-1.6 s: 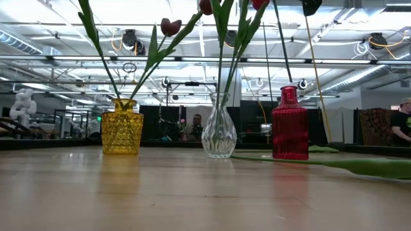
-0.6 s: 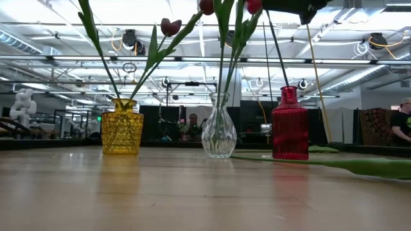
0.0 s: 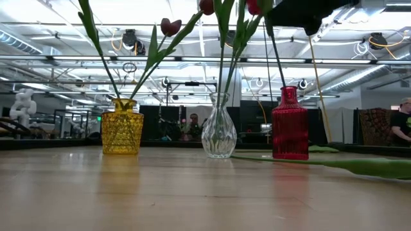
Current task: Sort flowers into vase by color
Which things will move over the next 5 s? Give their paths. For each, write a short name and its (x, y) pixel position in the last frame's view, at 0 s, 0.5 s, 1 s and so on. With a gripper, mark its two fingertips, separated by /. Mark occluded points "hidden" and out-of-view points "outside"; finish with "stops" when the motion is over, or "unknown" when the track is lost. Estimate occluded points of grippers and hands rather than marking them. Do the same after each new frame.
dark tulip: (275, 45) (285, 52) (294, 59) (299, 63) (299, 63) (299, 63) (299, 63) (299, 63) hidden hidden (299, 63)
long-stemmed tulip: (347, 165) (347, 165) (347, 165) (347, 165) (347, 165) (347, 165) (347, 165) (347, 165) (347, 165) (347, 158) (349, 124)
red tulip: (221, 59) (220, 59) (219, 59) (218, 59) (218, 59) (218, 59) (218, 59) (218, 59) (218, 59) (217, 59) (212, 58)
robot's left gripper: outside outside outside outside outside outside (364, 13)/(381, 16) (378, 93)/(388, 105) (355, 130)/(363, 156) (341, 150)/(344, 167) (348, 148)/(348, 149)
robot's right gripper: (267, 17)/(267, 23) (289, 5)/(284, 25) (290, 5)/(286, 27) outside outside outside outside outside outside stops

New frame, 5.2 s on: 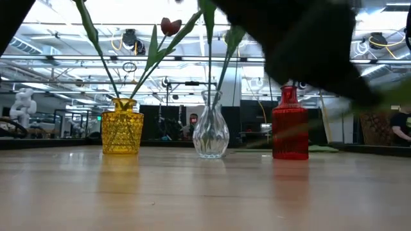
long-stemmed tulip: (350, 110) hidden hidden hidden hidden hidden hidden hidden (288, 32) (286, 37) (286, 37)
robot's left gripper: (355, 100)/(356, 101) outside outside outside outside outside outside outside outside outside outside

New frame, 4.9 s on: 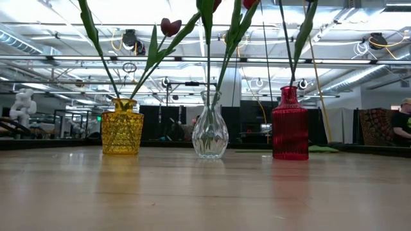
long-stemmed tulip: (286, 37) (286, 34) (285, 31) (282, 33) (281, 38) (280, 41) (279, 45) (279, 50) stops
robot's right gripper: outside outside outside outside outside outside outside (263, 14)/(263, 14) (264, 19)/(267, 20) (270, 14)/(274, 18) outside/(265, 2)

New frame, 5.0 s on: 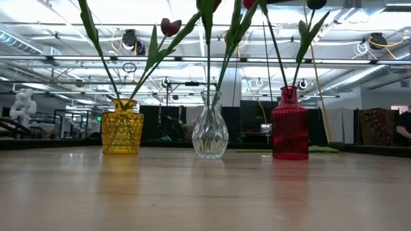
dark tulip: (299, 63) (299, 63) (299, 64) (298, 64) (298, 64) (298, 64) (299, 64) (299, 64) (298, 64) (282, 64) (282, 64)
long-stemmed tulip: (279, 53) (279, 54) (280, 55) (282, 57) (284, 59) stops
robot's right gripper: outside/(265, 2) outside (268, 8)/(268, 8) (276, 24)/(276, 24) (283, 40)/(283, 40) (297, 44)/(297, 50) (346, 3)/(336, 25) (341, 47)/(343, 48) (347, 86)/(348, 83) (336, 102)/(337, 101) (303, 98)/(307, 99)

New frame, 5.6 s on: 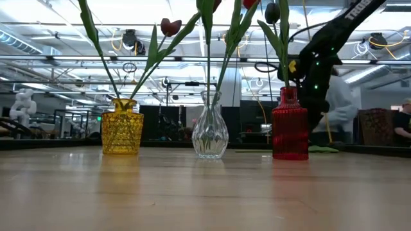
dark tulip: (301, 149) (301, 149) (301, 149) (309, 144) (308, 108) (298, 42) (299, 15) (305, 16) (311, 16) (322, 18) (327, 16)
robot's right gripper: (303, 138)/(303, 137) (302, 146)/(300, 143) (304, 154)/(301, 152) (306, 154)/(306, 154) (300, 111)/(300, 111) (290, 27)/(290, 27) outside outside outside outside outside

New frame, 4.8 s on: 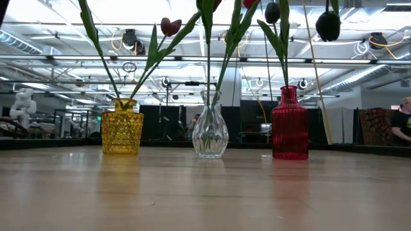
dark tulip: (329, 21) (324, 11) hidden hidden hidden hidden hidden hidden hidden hidden hidden

